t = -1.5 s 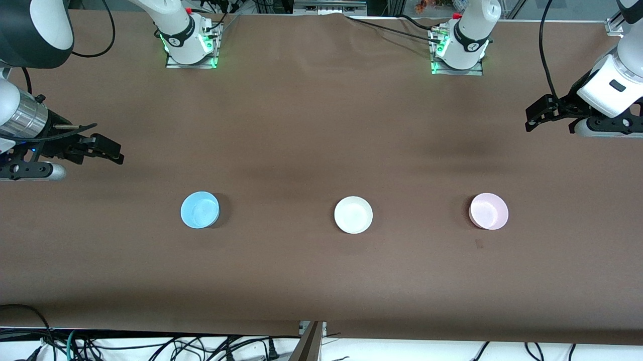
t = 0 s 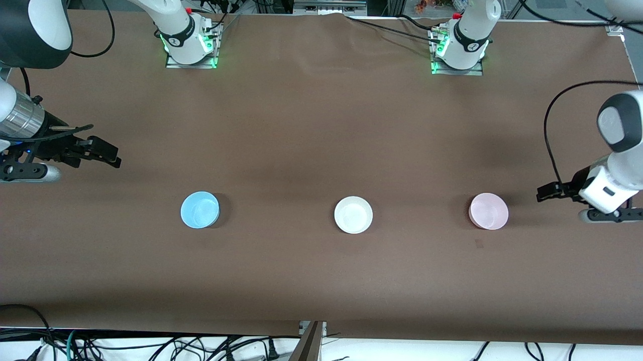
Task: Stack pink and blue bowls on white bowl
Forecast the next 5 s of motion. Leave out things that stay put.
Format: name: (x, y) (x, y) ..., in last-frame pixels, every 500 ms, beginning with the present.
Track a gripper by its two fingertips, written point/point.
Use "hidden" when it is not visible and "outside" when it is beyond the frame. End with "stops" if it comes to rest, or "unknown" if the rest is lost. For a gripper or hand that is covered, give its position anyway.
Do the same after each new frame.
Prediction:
pink bowl: (488, 212) (488, 212) (488, 212) (488, 212) (488, 212) (489, 211) (490, 210) (490, 209) (488, 205) (477, 213) (459, 220)
robot's left gripper: (539, 199)/(571, 198) (522, 210)/(551, 209) (508, 208)/(534, 208) (502, 205)/(527, 205) (498, 204)/(520, 204) (500, 205)/(517, 205) (501, 205)/(511, 205) (502, 205)/(506, 205) (503, 206)/(504, 206) (492, 212)/(493, 212) (472, 216)/(473, 215)

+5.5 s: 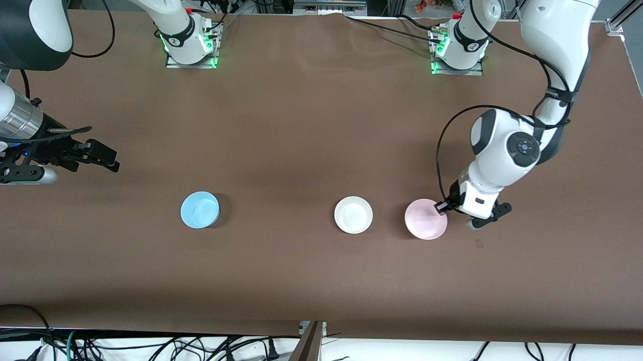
pink bowl: (426, 219) (397, 213) (376, 207) (363, 207) (355, 209) (354, 213) stops
blue bowl: (200, 210) (200, 210) (200, 210) (200, 210) (200, 210) (200, 210) (200, 210) (207, 210) (227, 210) (247, 211) (310, 201)
robot's left gripper: (438, 212)/(439, 212) (408, 204)/(409, 203) (387, 198)/(388, 198) (374, 198)/(375, 198) (366, 199)/(367, 199) (366, 202)/(367, 202) (363, 207)/(373, 200) (366, 214)/(374, 208) (387, 209)/(395, 203) (431, 210)/(441, 203) (514, 206)/(524, 200)
robot's right gripper: (79, 168)/(116, 168) (93, 174)/(128, 174) (106, 175)/(140, 175) (126, 177)/(158, 177) (155, 198)/(184, 197) (168, 206)/(193, 206) (173, 209)/(190, 209) (179, 211)/(188, 211) (186, 211)/(187, 211) (224, 210)/(225, 210) (291, 197)/(292, 197)

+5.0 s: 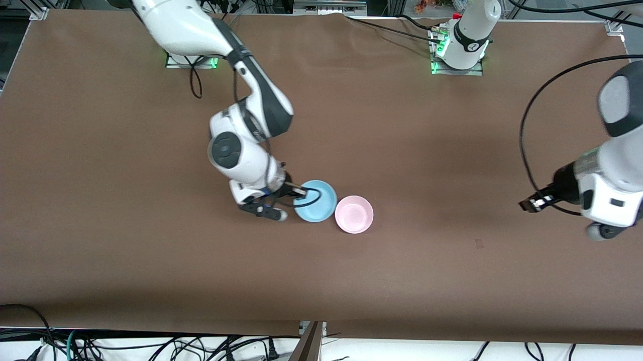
blue bowl: (315, 201) (351, 205) (354, 207) (354, 209) stops
robot's left gripper: (519, 206)/(530, 199) (547, 198)/(559, 193) (543, 196)/(556, 191) (541, 195)/(555, 190) (541, 195)/(555, 190) (541, 195)/(555, 190) (539, 189)/(553, 185) (531, 180)/(546, 175) (540, 173)/(557, 169) (539, 173)/(557, 168) (537, 173)/(565, 167)
robot's right gripper: (296, 197)/(296, 197) (333, 199)/(334, 200) (338, 203)/(338, 203) (336, 203)/(337, 204) (337, 206)/(337, 206) (334, 206)/(342, 208) (300, 209)/(327, 218) (194, 194)/(226, 202) (130, 132)/(162, 138) (103, 114)/(138, 120) (94, 117)/(131, 119)

